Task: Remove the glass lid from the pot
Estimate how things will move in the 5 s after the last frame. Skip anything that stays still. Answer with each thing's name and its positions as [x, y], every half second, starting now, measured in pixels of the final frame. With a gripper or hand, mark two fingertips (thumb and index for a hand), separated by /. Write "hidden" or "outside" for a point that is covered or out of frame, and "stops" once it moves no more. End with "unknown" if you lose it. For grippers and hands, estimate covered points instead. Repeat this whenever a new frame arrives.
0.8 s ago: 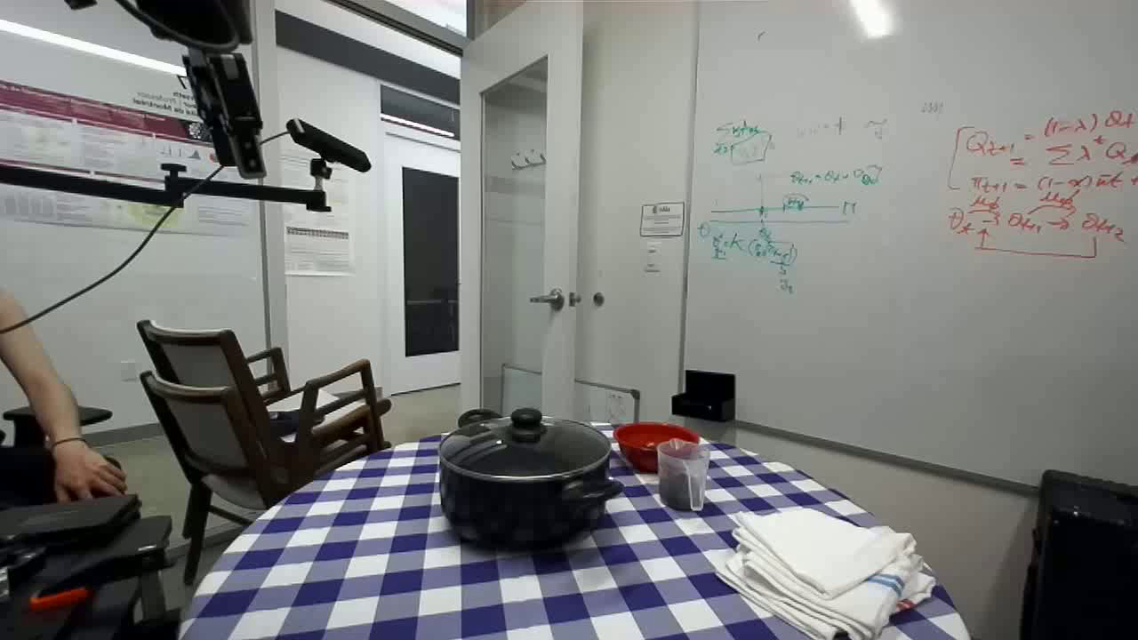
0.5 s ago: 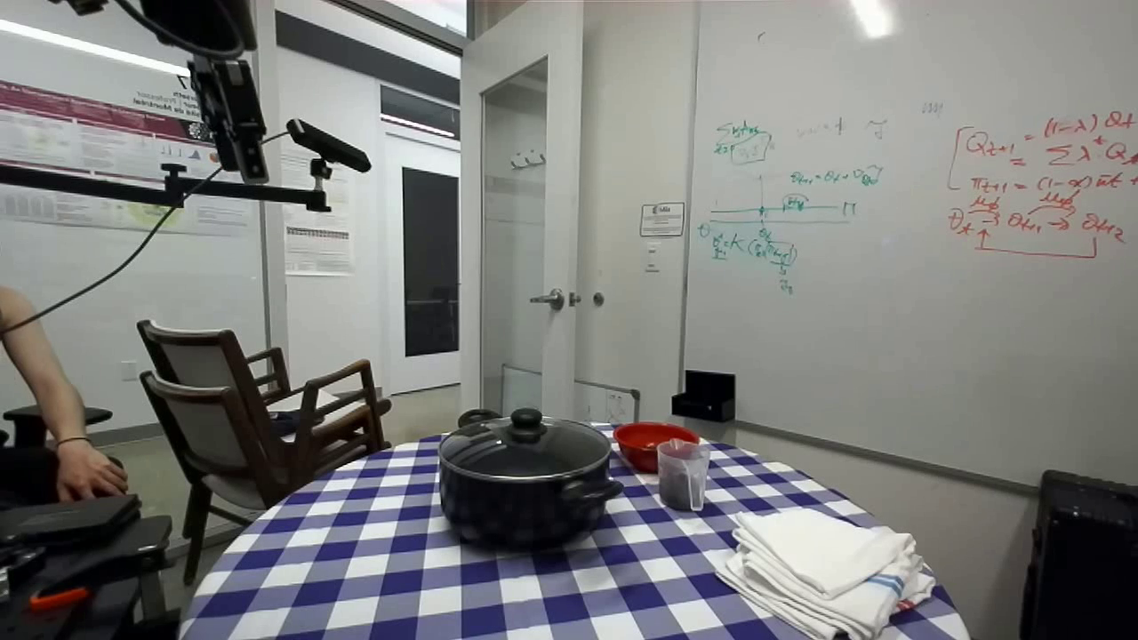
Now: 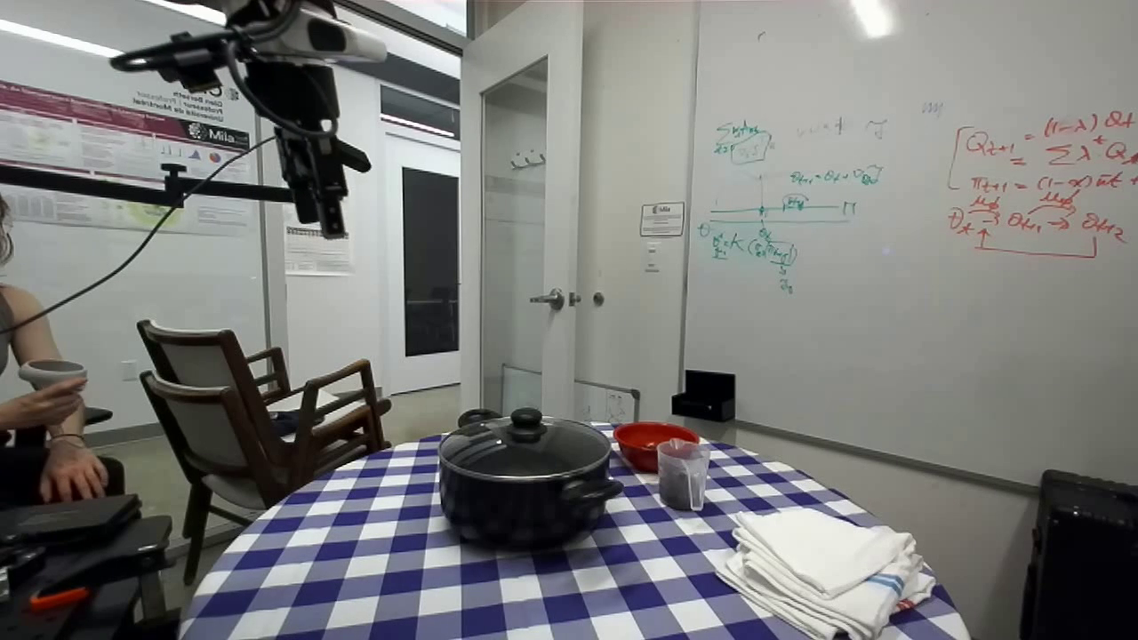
light gray cup: [53, 382] [130, 432] [146, 451] [156, 467] [144, 482] [133, 489] [122, 495] [114, 498] [105, 500] [94, 501] [87, 495]
human hand on the left: [84, 380]/[82, 398] [157, 425]/[150, 447] [172, 445]/[164, 465] [181, 463]/[172, 481] [169, 480]/[158, 496] outside outside outside outside outside outside
human hand on the right: [105, 476]/[100, 494] [53, 445]/[39, 458] [51, 445]/[33, 458] [53, 448]/[31, 460] [67, 443]/[41, 457] [74, 441]/[48, 455] stops
gripper: [337, 239]/[314, 225] [452, 269]/[418, 258] [543, 330]/[504, 324] [584, 348]/[544, 347] [582, 369]/[542, 365] [569, 395]/[531, 386] [550, 407]/[519, 393] [547, 415]/[519, 397] [543, 423]/[519, 404] [541, 430]/[522, 410] [532, 437]/[517, 419]

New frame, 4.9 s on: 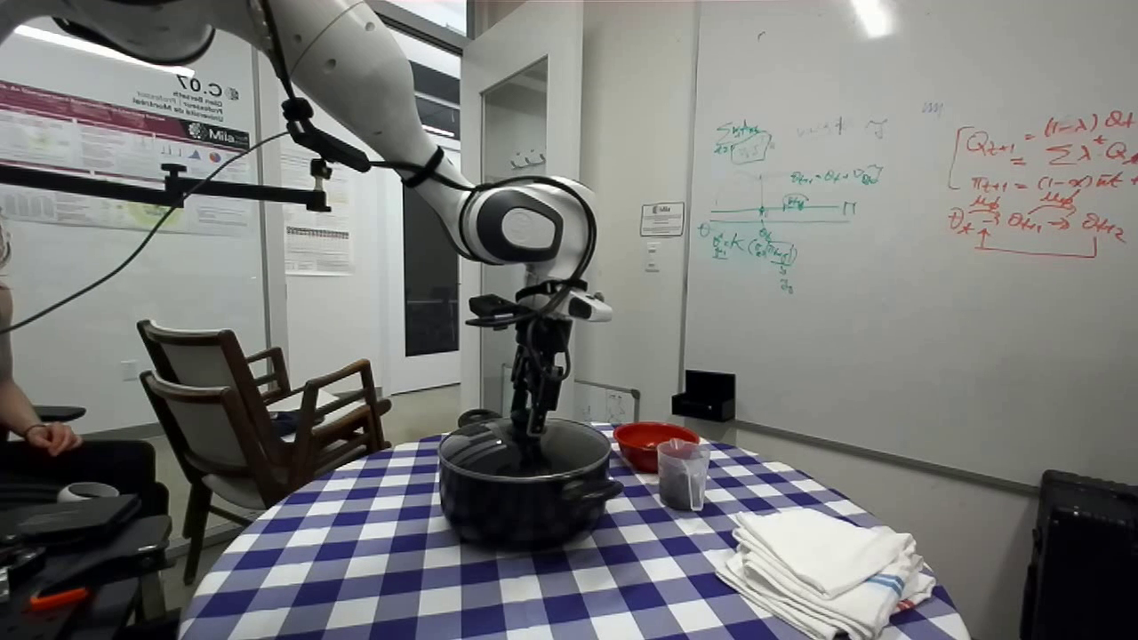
glass lid with black knob: [525, 446] [525, 446] [540, 404] [547, 327] [501, 347] [425, 451] [397, 536] [420, 575] [421, 614] [434, 632] [441, 636]
light gray cup: [87, 500] [90, 466] [59, 402] hidden hidden hidden hidden hidden hidden hidden hidden
human hand on the left: outside [110, 450]/[110, 468] [80, 393]/[87, 411] outside outside outside outside outside outside outside outside
human hand on the right: [80, 439]/[55, 452] [72, 438]/[54, 452] [72, 438]/[53, 452] [62, 444]/[39, 457] [47, 451]/[23, 464] [41, 455]/[16, 469] stops
gripper: [534, 437]/[517, 417] [527, 431]/[518, 420] [540, 397]/[530, 388] [556, 290]/[546, 286] [505, 286]/[504, 280] [416, 426]/[432, 408] [392, 509]/[419, 483] [411, 548]/[445, 518] [400, 600]/[438, 568] [408, 632]/[456, 591] [434, 585]/[496, 527]

